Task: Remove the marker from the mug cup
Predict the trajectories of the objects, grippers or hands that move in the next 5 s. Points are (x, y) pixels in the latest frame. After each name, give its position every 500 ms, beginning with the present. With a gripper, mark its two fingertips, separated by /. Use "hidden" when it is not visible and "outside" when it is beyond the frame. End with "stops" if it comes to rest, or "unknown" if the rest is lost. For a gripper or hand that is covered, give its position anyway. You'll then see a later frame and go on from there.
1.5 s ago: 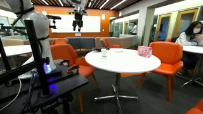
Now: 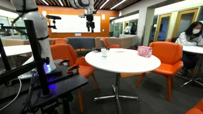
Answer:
marker: (104, 52) (104, 52) (104, 52) (104, 52) (104, 52) (104, 52) (104, 52) (104, 52) (104, 52) (104, 50) (102, 45)
gripper: (93, 32)/(89, 32) (101, 39)/(100, 37) (103, 42)/(104, 41) (102, 45)/(104, 44) (103, 47)/(105, 46) (105, 49)/(106, 48) (105, 50)/(106, 49) (106, 51)/(107, 51) (106, 52)/(106, 51) (105, 49)/(106, 49) (104, 41)/(105, 40)

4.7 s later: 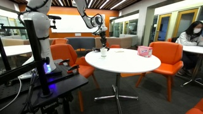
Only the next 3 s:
marker: (103, 50) (102, 42) (95, 46) (95, 51) (95, 53) (96, 55) (96, 56)
gripper: (105, 47)/(105, 47) (104, 39)/(104, 39) (97, 44)/(97, 44) (96, 50)/(96, 50) (97, 52)/(96, 52) (99, 53)/(97, 51) (99, 49)/(96, 48)

